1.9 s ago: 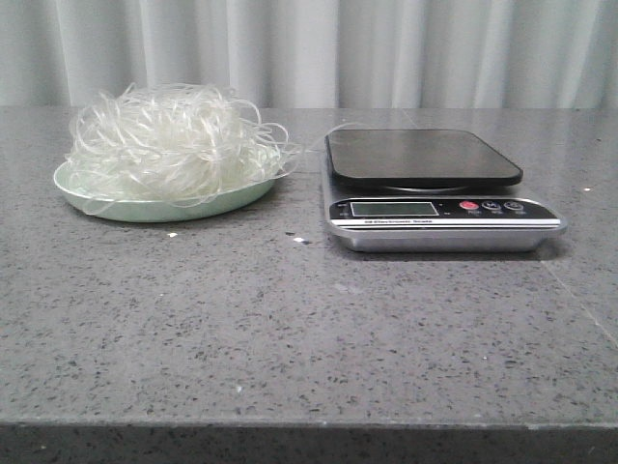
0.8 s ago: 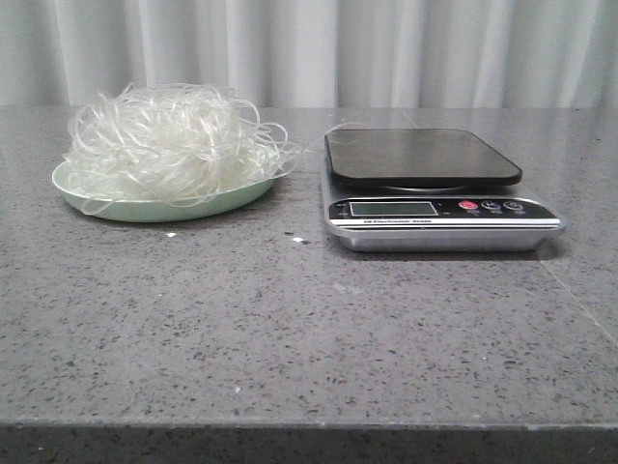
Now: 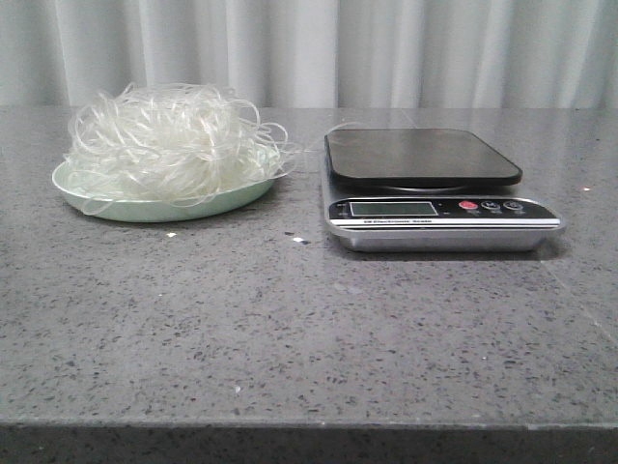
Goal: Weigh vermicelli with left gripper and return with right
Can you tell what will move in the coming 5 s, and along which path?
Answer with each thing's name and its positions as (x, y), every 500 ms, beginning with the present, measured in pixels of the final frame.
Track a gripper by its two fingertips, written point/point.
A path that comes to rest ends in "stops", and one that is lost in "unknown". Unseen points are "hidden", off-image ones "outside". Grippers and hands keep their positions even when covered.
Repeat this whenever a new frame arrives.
white vermicelli bundle: (174, 147) (174, 147) (174, 147) (174, 155) (175, 155) (182, 123) (209, 64) (314, 66) (415, 69) (417, 104) (417, 114)
left gripper: outside outside (108, 98)/(191, 72) (132, 139)/(202, 139) (152, 146)/(179, 147) (168, 59)/(187, 58) outside outside outside (402, 52)/(421, 49) (388, 86)/(406, 83)

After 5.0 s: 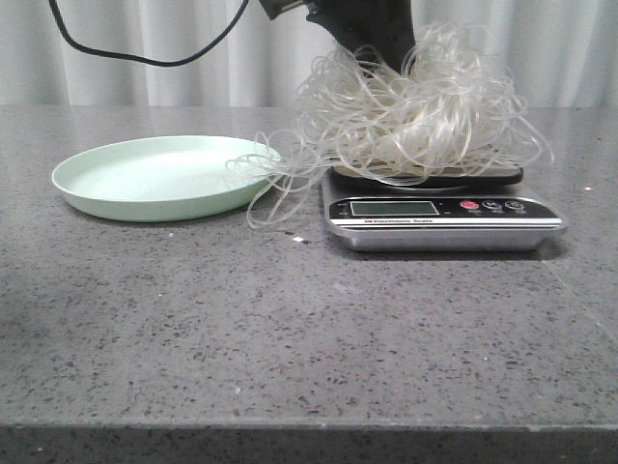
white vermicelli bundle: (417, 114) (421, 116) (425, 119) (428, 121) (430, 122) (431, 123) (431, 123) (431, 123) (431, 124) (432, 126) (433, 129)

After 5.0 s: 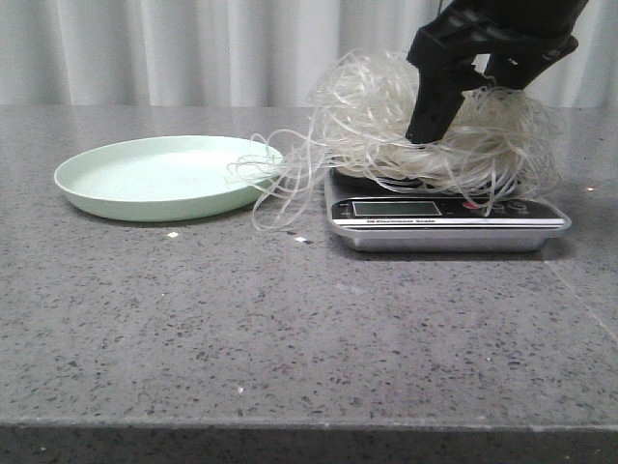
white vermicelli bundle: (433, 129) (433, 130) (441, 102) (423, 55) (385, 25) (279, 25) (186, 54) (167, 108) (166, 131) (167, 138) (168, 145)
right gripper: (419, 143)/(484, 114) (440, 135)/(461, 126) (451, 59)/(472, 53) outside outside outside outside (157, 74)/(179, 72) (158, 80)/(179, 77) (141, 78)/(198, 78) outside

